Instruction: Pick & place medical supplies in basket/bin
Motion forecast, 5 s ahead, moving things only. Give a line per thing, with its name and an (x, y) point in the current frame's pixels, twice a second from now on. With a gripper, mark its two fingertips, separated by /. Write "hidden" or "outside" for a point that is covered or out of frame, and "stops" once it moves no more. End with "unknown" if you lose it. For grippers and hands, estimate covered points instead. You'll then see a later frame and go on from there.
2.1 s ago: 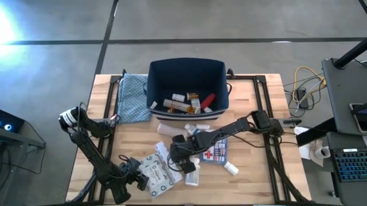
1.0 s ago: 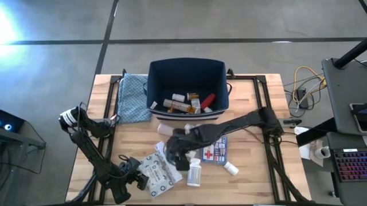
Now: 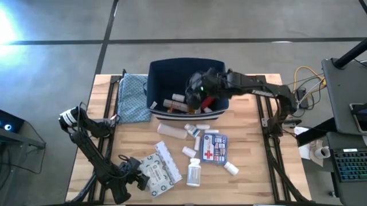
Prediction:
small white pill bottle: (189, 152) (189, 152) (189, 152) hidden hidden (181, 120) (193, 82) (200, 91) (205, 98) stops
robot's right gripper: (189, 96)/(198, 83) (196, 157)/(198, 140) (188, 158)/(194, 145) (183, 161)/(190, 149) (187, 155)/(189, 150) (173, 122)/(177, 115) (192, 85)/(201, 79) (199, 123)/(208, 109) (230, 164)/(241, 152) (233, 172)/(243, 162) (230, 175)/(237, 166)

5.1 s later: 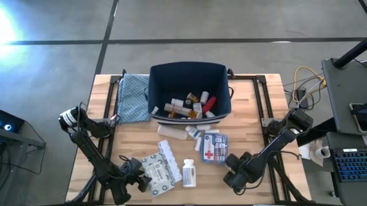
medium white pill bottle: (232, 169) (227, 120) (219, 95) (208, 104) (205, 102) (204, 101) (204, 100) (204, 100) (204, 99) (203, 98) hidden
slim white vial: (212, 132) (212, 132) (212, 132) (212, 132) (212, 132) (212, 132) (211, 132) (210, 132) hidden hidden (197, 102)
blue first aid kit: (214, 149) (213, 149) (212, 149) (212, 149) (212, 150) (211, 151) (211, 155) (210, 162) stops
robot's right gripper: (231, 174)/(237, 167) (218, 143)/(222, 140) (210, 94)/(220, 87) (215, 116)/(225, 106) (217, 139)/(228, 138) (213, 134)/(223, 133) (209, 138)/(218, 135) (212, 141)/(217, 132) (206, 138)/(210, 131) (208, 141)/(208, 139) (195, 108)/(196, 107)

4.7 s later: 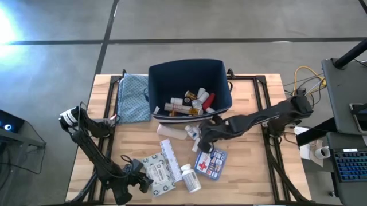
slim white vial: (200, 131) (194, 83) (195, 86) (196, 88) (196, 89) (196, 89) (194, 85) (193, 84) (193, 84) (193, 84) hidden
slim white vial: (203, 127) (203, 127) (203, 127) (203, 127) (203, 127) (203, 127) hidden hidden hidden (191, 108) (189, 70)
robot's right gripper: (201, 135)/(201, 134) (194, 89)/(196, 87) (188, 94)/(196, 84) (213, 126)/(221, 117) (214, 139)/(220, 131) (206, 136)/(207, 126) (200, 132)/(201, 124) (203, 135)/(204, 128) (202, 135)/(203, 134) (187, 107)/(187, 106) (188, 73)/(191, 71)

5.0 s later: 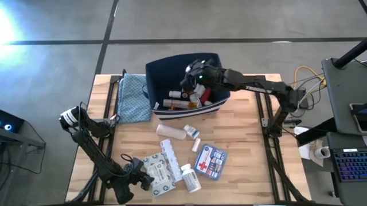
slim white vial: (189, 70) (172, 86) (169, 93) stops
white bottle with blue label: (192, 132) (192, 132) (192, 132) (192, 132) (192, 132) hidden hidden (186, 141) (185, 143) (184, 143) (182, 140)
pale bandage roll: (171, 132) (171, 132) (171, 133) (171, 133) (171, 133) (171, 133) (171, 133) (167, 135) stops
robot's right gripper: (188, 73)/(191, 71) (188, 97)/(195, 91) (192, 92)/(200, 87) (203, 133)/(207, 123) (203, 161)/(207, 153) (192, 140)/(197, 134) (193, 137)/(198, 130) (189, 142)/(194, 135) (186, 148)/(191, 140) (183, 150)/(188, 142) (183, 150)/(189, 143)

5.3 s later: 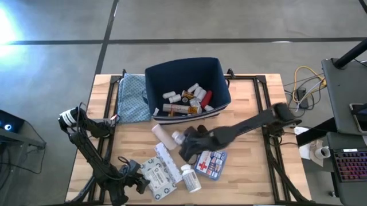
white bottle with blue label: (181, 138) (194, 84) (189, 87) stops
slim white vial: hidden (198, 145) (198, 145) hidden hidden hidden hidden (175, 125) (183, 96) (181, 100) (176, 115)
robot's right gripper: (181, 146)/(185, 140) (191, 90)/(201, 83) (197, 135)/(201, 122) (195, 156)/(195, 144) (195, 154)/(190, 147) (199, 151)/(194, 144) (199, 151)/(196, 145) (188, 146)/(187, 144) (183, 80)/(186, 76) (184, 87)/(191, 78) (180, 123)/(186, 112)

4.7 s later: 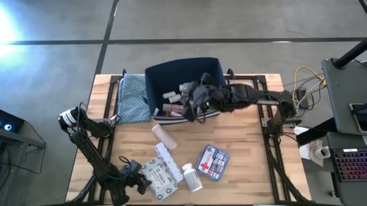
large white pill bottle: (192, 178) (192, 178) (192, 178) (191, 179) (193, 177) (195, 155) (195, 103) (195, 86) (196, 92) (195, 94) (193, 96)
blue first aid kit: (213, 163) (213, 163) (213, 163) (213, 163) (216, 160) (219, 157) stops
robot's left gripper: (145, 177)/(151, 182) (145, 176)/(151, 181) (145, 176)/(151, 181) (145, 176)/(151, 182) (144, 175)/(150, 181) (144, 175)/(150, 181) (144, 174)/(150, 181) (145, 174)/(151, 180) (145, 175)/(151, 181) (145, 174)/(151, 180) (144, 162)/(147, 171)
robot's right gripper: (181, 99)/(188, 87) (184, 148)/(188, 136) (193, 174)/(198, 165) (188, 182)/(195, 172) (188, 182)/(196, 171) (194, 175)/(199, 165) (176, 131)/(182, 121) (190, 75)/(201, 66) (190, 96)/(201, 85) (205, 148)/(213, 134) (223, 174)/(234, 164)

